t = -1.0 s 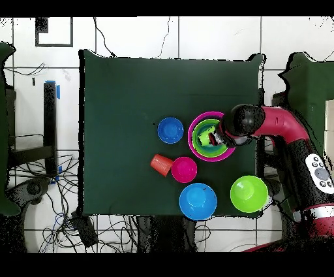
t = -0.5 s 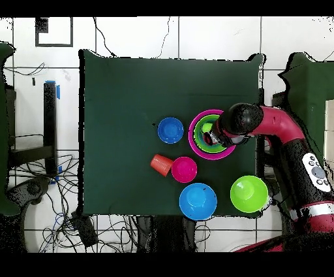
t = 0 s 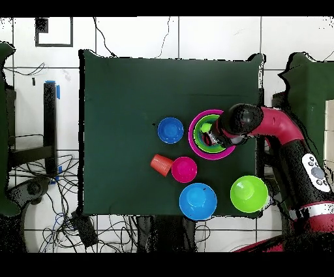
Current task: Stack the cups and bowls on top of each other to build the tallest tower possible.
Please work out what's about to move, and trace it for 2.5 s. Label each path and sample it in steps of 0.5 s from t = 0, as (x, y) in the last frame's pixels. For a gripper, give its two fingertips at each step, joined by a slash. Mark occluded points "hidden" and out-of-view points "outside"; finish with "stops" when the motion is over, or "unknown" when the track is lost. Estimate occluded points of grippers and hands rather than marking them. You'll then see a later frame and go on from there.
green cup: (210, 132) (211, 133) (212, 130) (214, 126) (217, 123) (223, 123)
gripper: (209, 141)/(209, 141) (208, 143)/(208, 143) (209, 141)/(209, 141) (211, 136)/(211, 136) (216, 134)/(216, 134) (220, 135)/(220, 135)

